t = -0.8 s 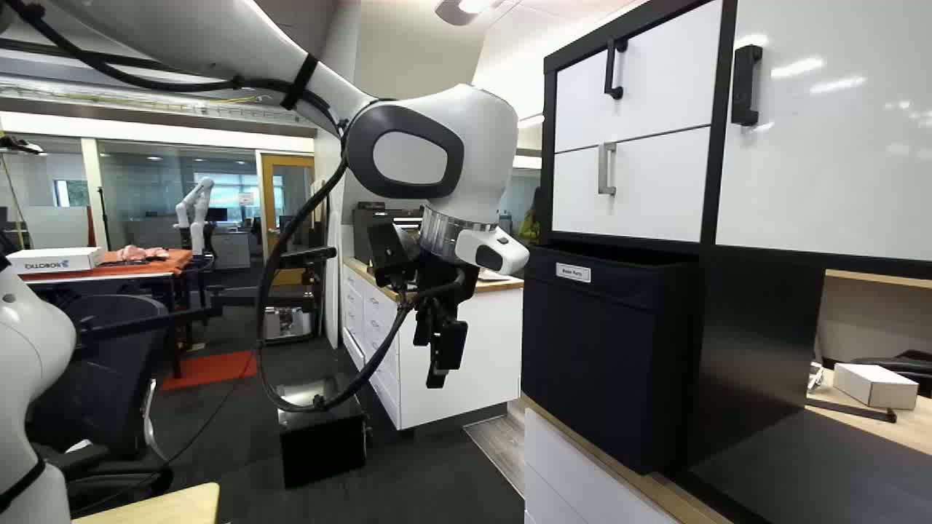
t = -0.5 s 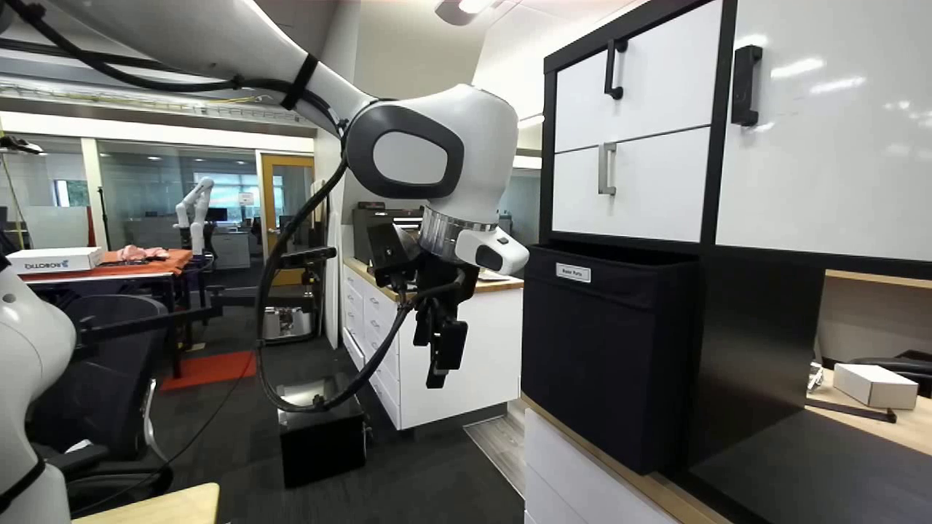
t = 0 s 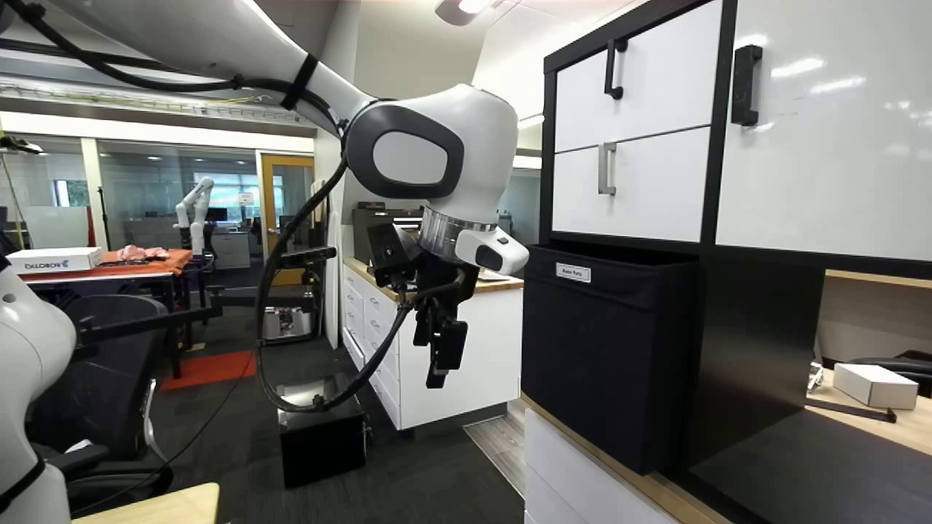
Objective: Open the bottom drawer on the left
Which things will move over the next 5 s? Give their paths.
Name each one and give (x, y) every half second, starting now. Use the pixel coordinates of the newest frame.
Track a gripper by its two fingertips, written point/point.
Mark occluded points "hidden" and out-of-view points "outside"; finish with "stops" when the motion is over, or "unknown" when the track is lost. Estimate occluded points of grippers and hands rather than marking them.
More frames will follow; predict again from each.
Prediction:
gripper: (434, 386)/(421, 348) (460, 380)/(443, 347) (496, 357)/(474, 337) (522, 314)/(499, 304) (547, 266)/(518, 265) (565, 233)/(534, 235) (578, 214)/(546, 218) (592, 207)/(558, 212) (601, 183)/(567, 191) (618, 175)/(584, 183) (622, 191)/(604, 194)

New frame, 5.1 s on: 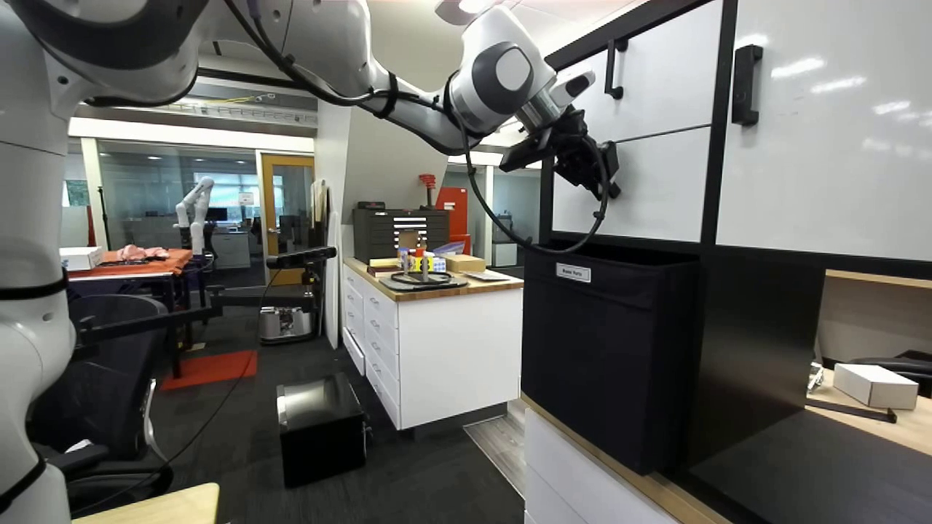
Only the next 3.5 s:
white drawer with silver handle: (631, 188) (630, 188) (625, 187) (615, 185) (593, 184) (574, 182) stops
gripper: (617, 195)/(604, 197) (612, 196)/(606, 197) (607, 196)/(601, 197) (586, 194)/(580, 195) (549, 194)/(544, 195) (520, 194)/(515, 195) (515, 265)/(505, 265) (482, 310)/(465, 301)

